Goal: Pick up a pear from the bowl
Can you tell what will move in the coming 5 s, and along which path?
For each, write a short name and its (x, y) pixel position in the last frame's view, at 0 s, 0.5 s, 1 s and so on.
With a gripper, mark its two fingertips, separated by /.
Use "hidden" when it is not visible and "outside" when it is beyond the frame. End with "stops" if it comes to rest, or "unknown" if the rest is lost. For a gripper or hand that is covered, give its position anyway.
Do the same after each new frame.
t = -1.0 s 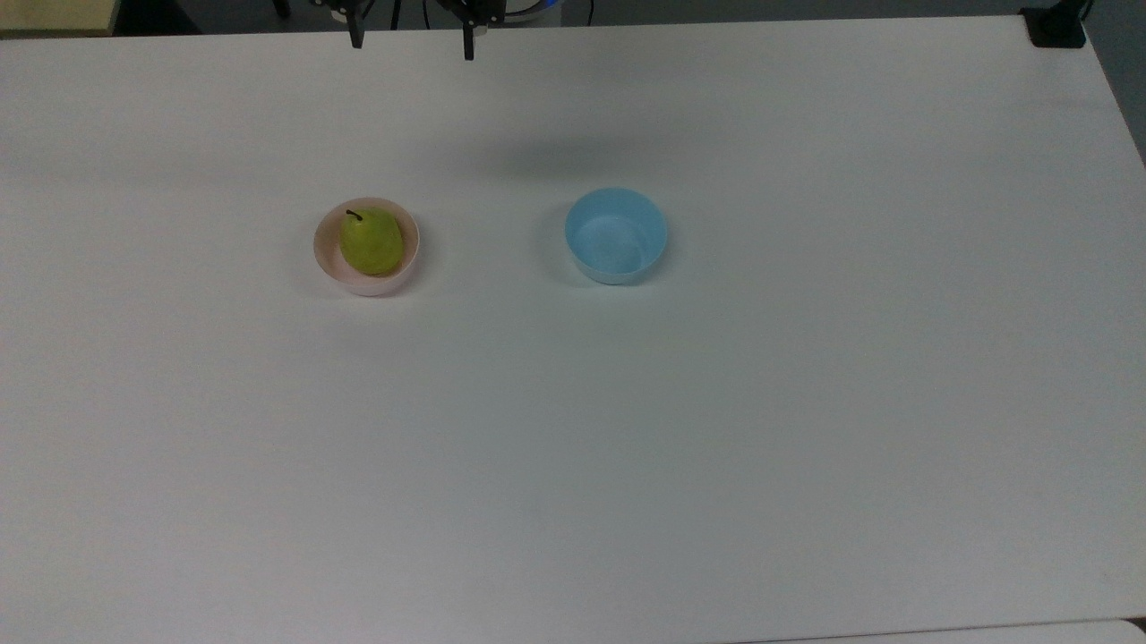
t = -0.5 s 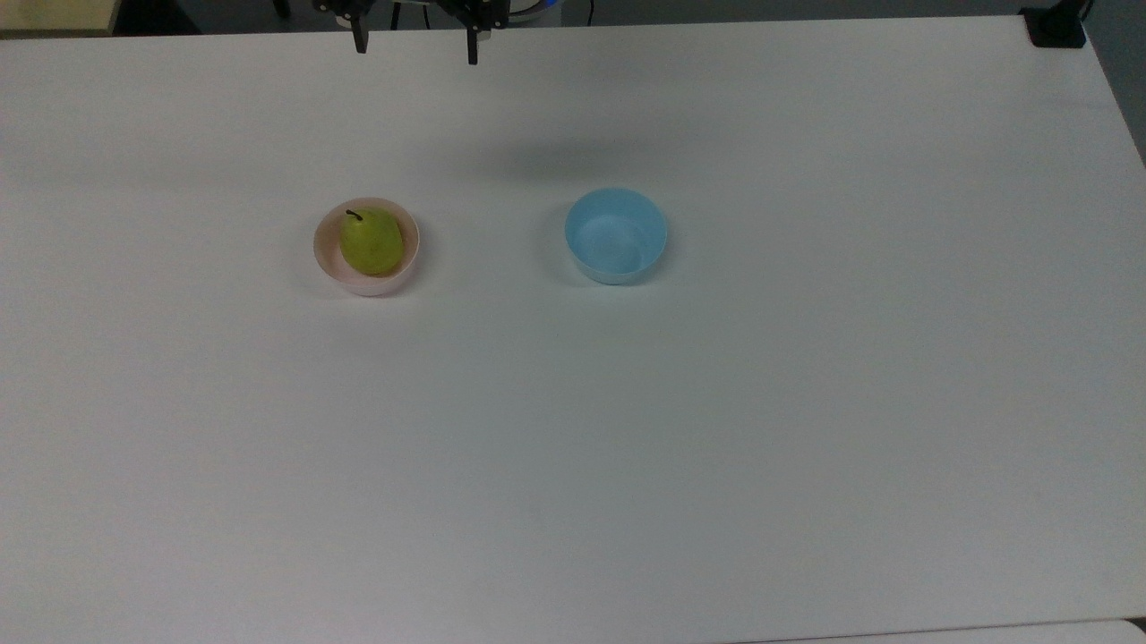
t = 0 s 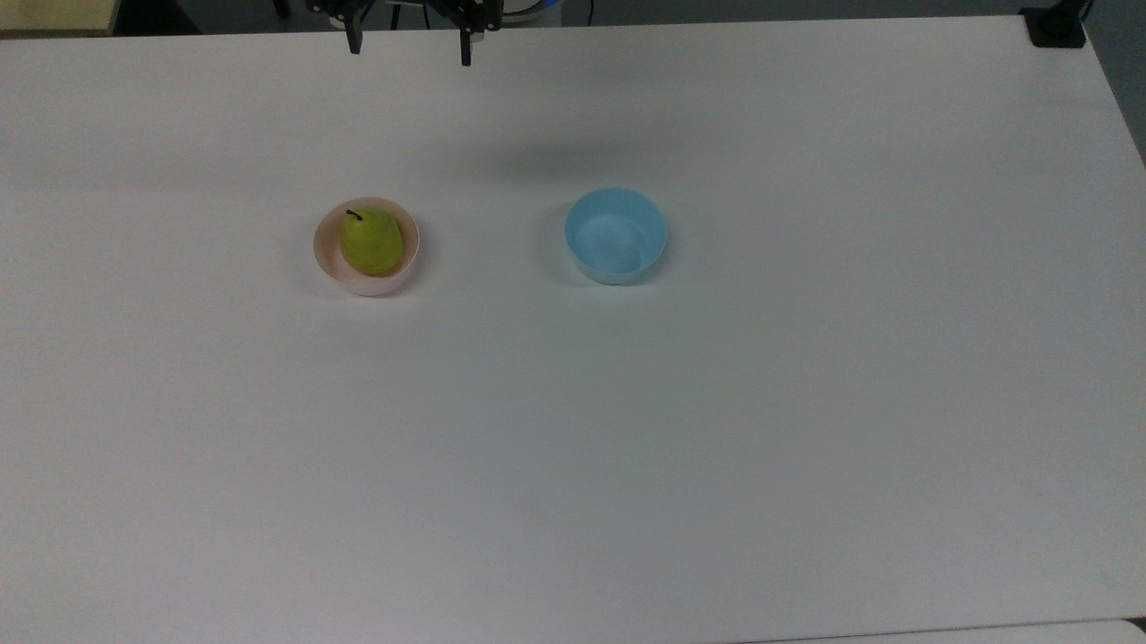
green pear: (371, 241) (371, 241) (371, 241) (371, 241) (371, 241) (371, 241) (368, 241) (356, 231) (336, 208) (268, 193) (206, 219)
gripper: (358, 43)/(459, 52) (306, 57)/(405, 60) (296, 103)/(390, 98) (323, 166)/(408, 158) (333, 215)/(402, 206) (330, 237)/(397, 228) (342, 243)/(392, 236) (341, 241)/(391, 234) (321, 206)/(374, 200) (243, 187)/(300, 184) (169, 240)/(223, 239)

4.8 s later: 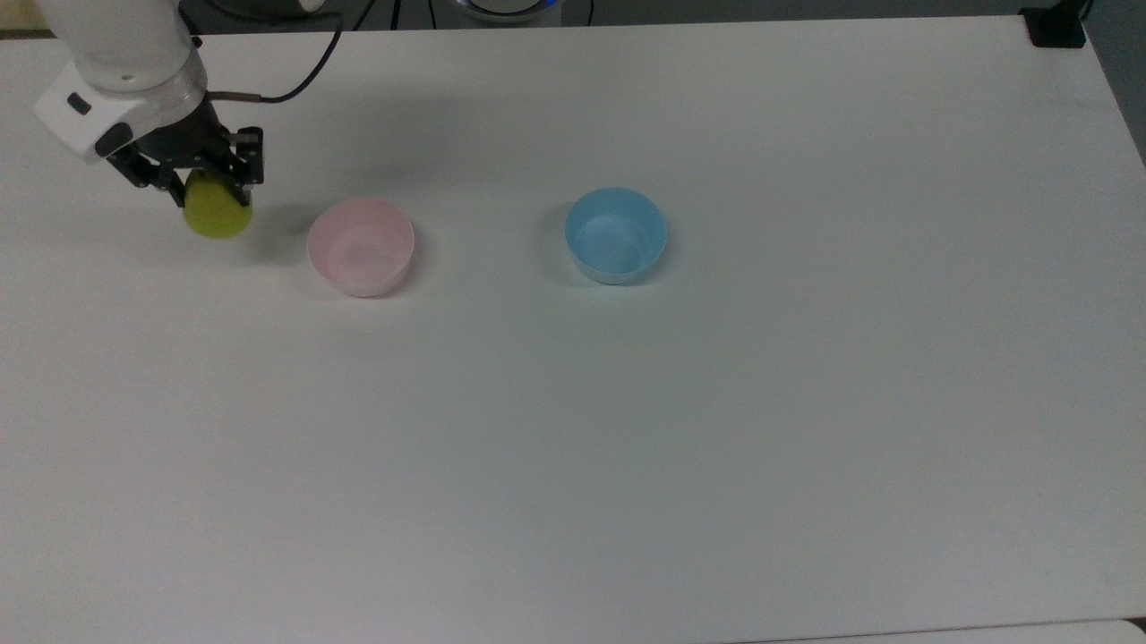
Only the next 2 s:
green pear: (217, 202) (194, 237) (177, 261) stops
gripper: (192, 202)/(247, 200) (158, 260)/(210, 261) (139, 242)/(224, 242) (295, 157)/(391, 162) (385, 58)/(484, 68)

